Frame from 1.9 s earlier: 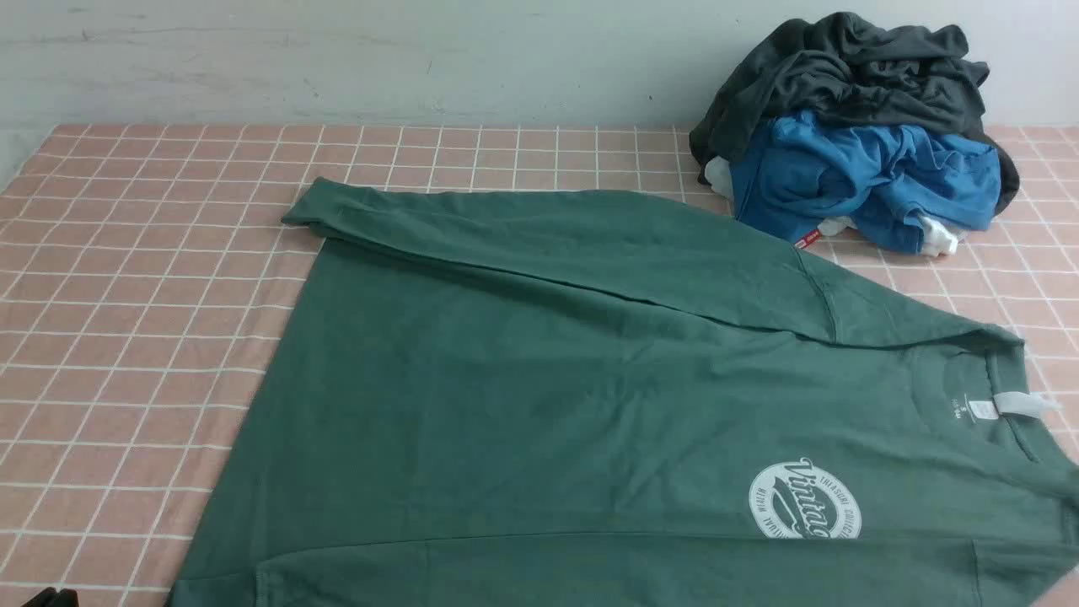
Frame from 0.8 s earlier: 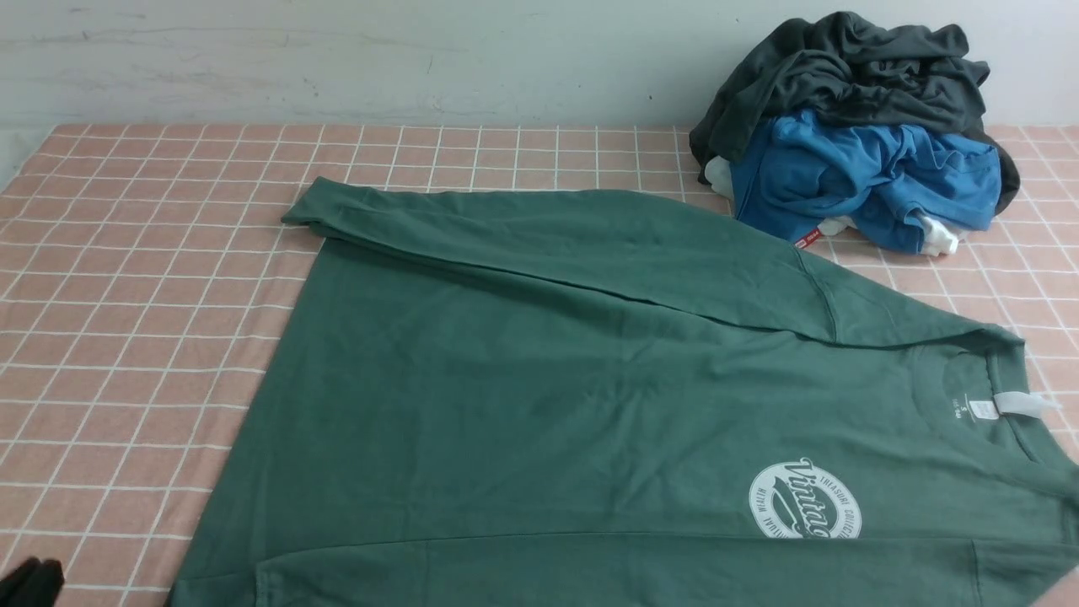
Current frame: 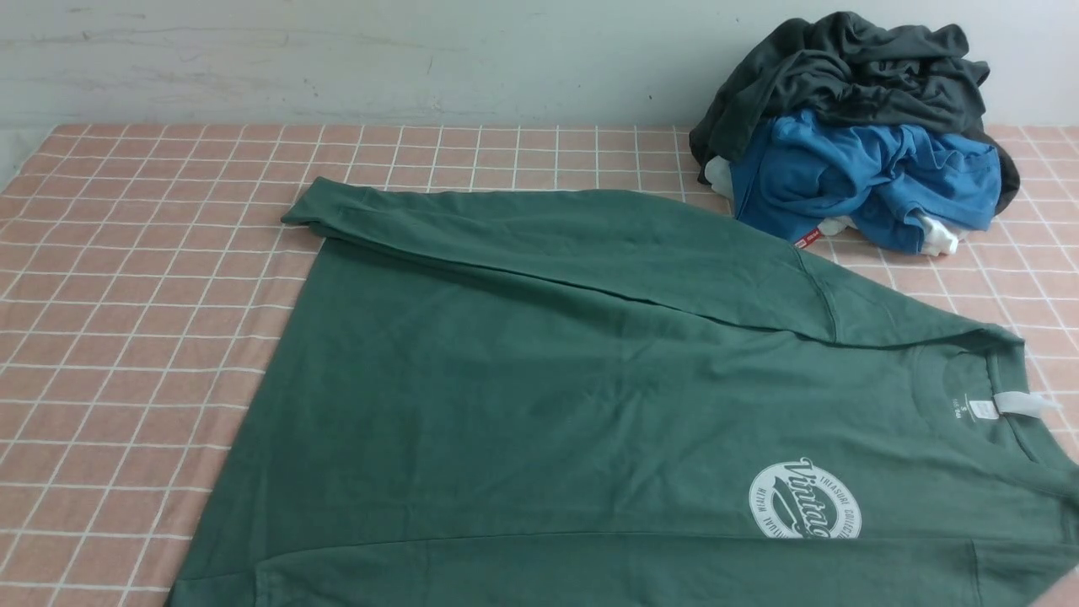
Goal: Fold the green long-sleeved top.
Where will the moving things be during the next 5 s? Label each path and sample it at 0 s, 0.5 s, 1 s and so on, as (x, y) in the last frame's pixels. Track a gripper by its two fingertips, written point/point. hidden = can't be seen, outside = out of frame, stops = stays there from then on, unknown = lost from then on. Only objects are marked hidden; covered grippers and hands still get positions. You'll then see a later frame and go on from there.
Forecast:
robot's left gripper: outside (139, 460)/(143, 461) (176, 576)/(224, 578) (202, 585)/(205, 585) (202, 303)/(203, 303) (262, 263)/(284, 265) (269, 201)/(312, 196) (302, 207)/(304, 206) (249, 117)/(250, 117) (214, 379)/(227, 381) (246, 437)/(276, 488)
robot's right gripper: outside outside (968, 504)/(968, 504) (902, 496)/(902, 496) (904, 489)/(905, 489) (900, 486)/(901, 486) (896, 474)/(896, 474) (895, 471)/(895, 471) (896, 472)/(896, 472) (897, 470)/(898, 470) (900, 529)/(901, 529)

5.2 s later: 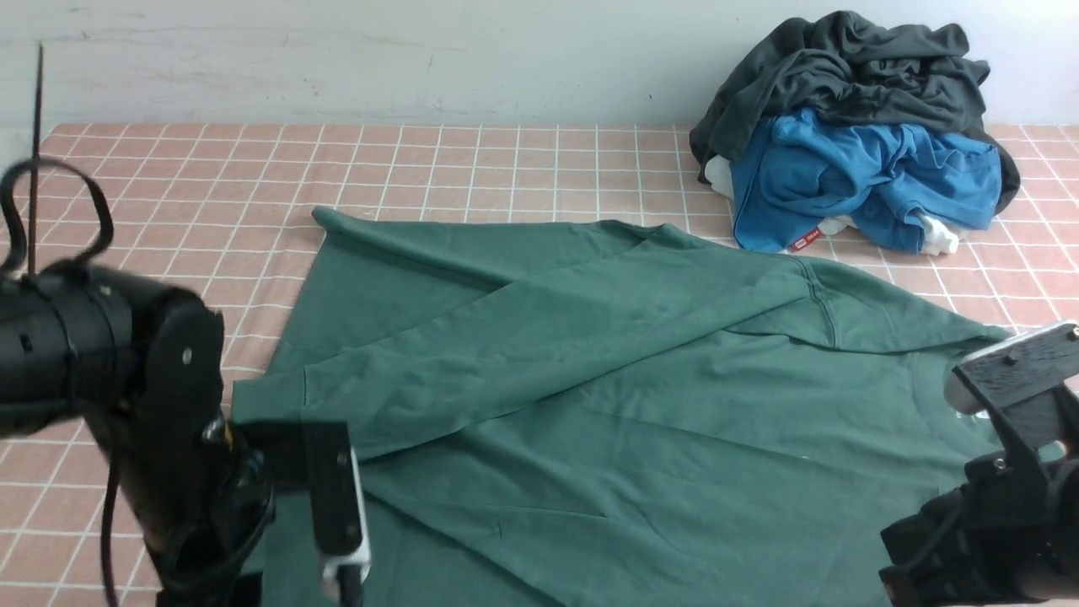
robot's left gripper: (234, 551)/outside (194, 592)/outside (187, 586)/outside (191, 591)/outside outside outside (123, 600)/(123, 600) (206, 601)/(207, 601) (238, 591)/(238, 591) outside outside
robot's right gripper: (901, 545)/(902, 545) (873, 551)/(874, 550) (870, 558)/(870, 558) (870, 560)/(870, 559) (870, 560)/(870, 559) (869, 556)/(870, 556) (854, 463)/(858, 452) (897, 579)/(890, 519) (910, 601)/(903, 567) (945, 578)/(946, 575) (951, 566)/(952, 563)

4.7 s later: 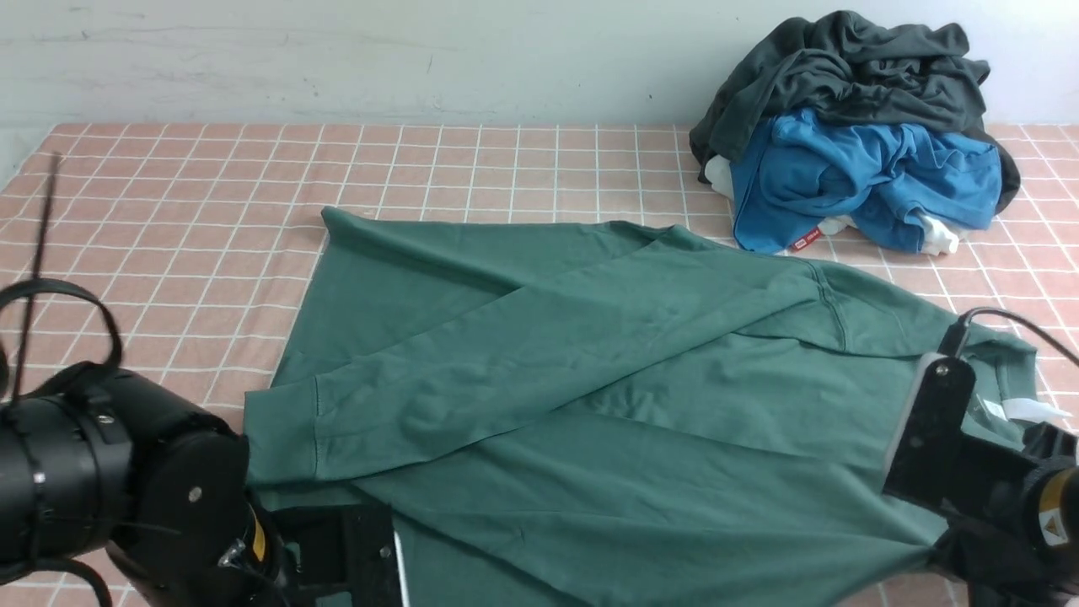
green long-sleeved top: (610, 438) (612, 432) (613, 426) (602, 401) (593, 386) (593, 386) (599, 383) (622, 368) (630, 346) (630, 332) (623, 329)
robot's left gripper: outside outside outside (206, 331)/(206, 331) (277, 392)/(281, 395) (272, 491)/(310, 508) (276, 519)/(282, 521) (176, 363)/(179, 364) (187, 162)/(190, 163) (292, 175)/(294, 175) (290, 160)/(330, 166)
robot's right gripper: (952, 567)/(953, 564) (952, 559)/(953, 556) (959, 543)/(961, 541) (959, 460)/(961, 458) (938, 384)/(940, 382) (915, 381)/(917, 379) (912, 382)/(914, 381) (947, 439)/(949, 437) (929, 389)/(930, 387) (859, 281)/(861, 278) (836, 234)/(870, 218)

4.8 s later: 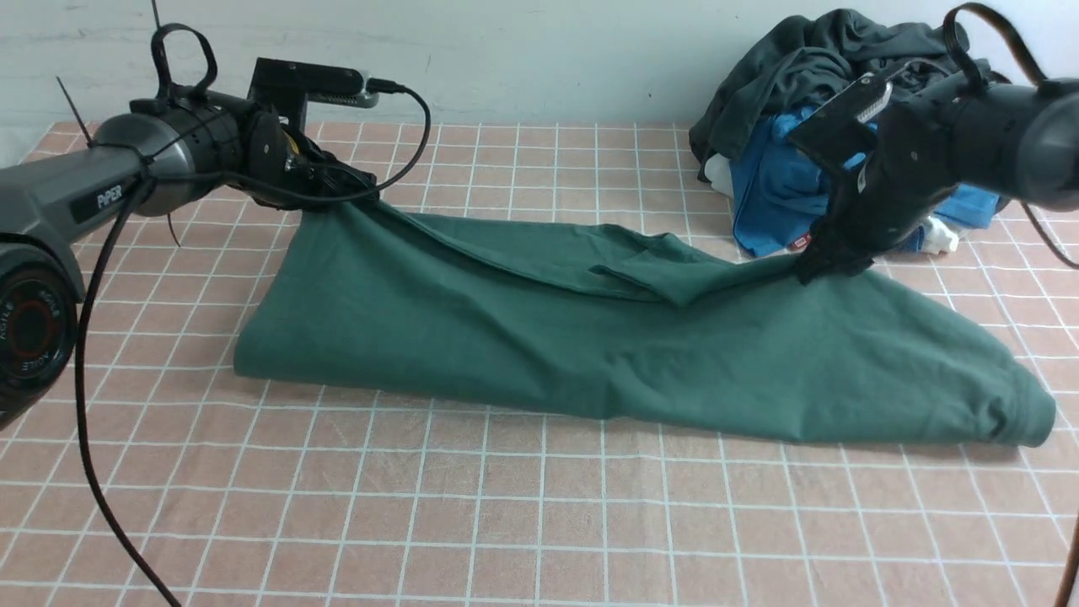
green long-sleeved top: (624, 329) (623, 330) (622, 330) (622, 330) (622, 330) (662, 323) (712, 314) (711, 315) (634, 332) (619, 336) (619, 336)
robot's left gripper: (311, 186)/(329, 189) (228, 80)/(262, 89) (230, 134)/(261, 140) (240, 217)/(263, 223) (150, 341)/(162, 343) (143, 447)/(155, 450) (153, 440)/(164, 442) (169, 435)/(180, 437) (175, 444)/(186, 446) (175, 446)/(186, 447) (180, 432)/(192, 434)
robot's right gripper: (834, 264)/(857, 248) (714, 279)/(719, 276) (676, 249)/(676, 249) (820, 237)/(820, 237) (1021, 379)/(1040, 381) (978, 398)/(1026, 415) outside (716, 88)/(720, 88) (445, 277)/(474, 266) (558, 221)/(579, 209) (459, 274)/(462, 273)

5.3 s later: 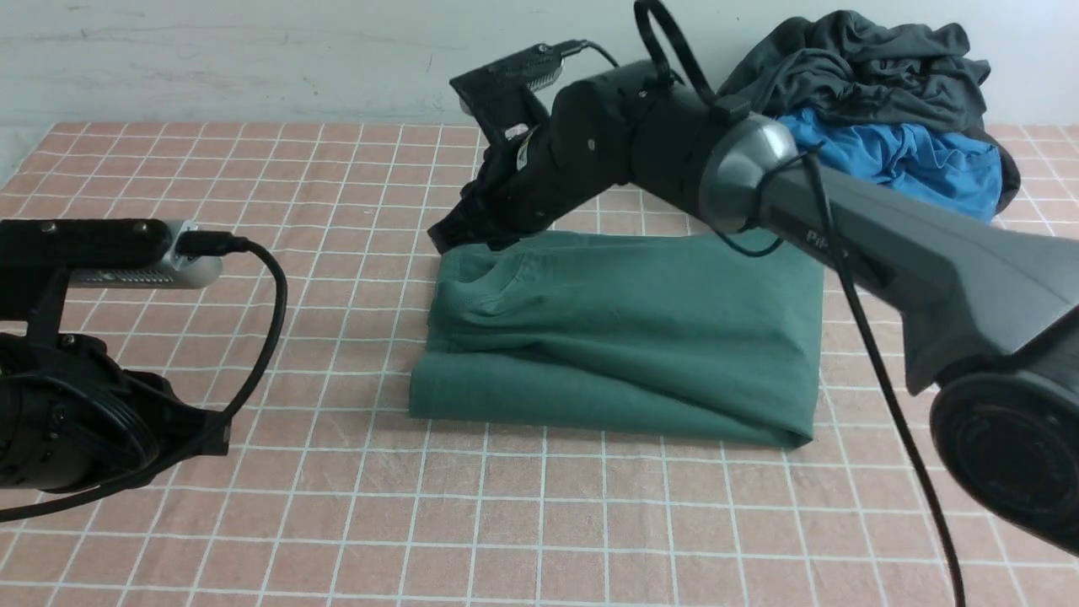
robot's left gripper: (181, 434)/(192, 435) (126, 334)/(140, 341) outside outside outside outside outside outside (30, 521)/(45, 524) outside outside
robot's right gripper: (475, 233)/(488, 227) (432, 317)/(444, 309) (680, 32)/(695, 22) (899, 352)/(899, 352) (868, 543)/(868, 543) (1049, 544)/(1049, 544) outside stops

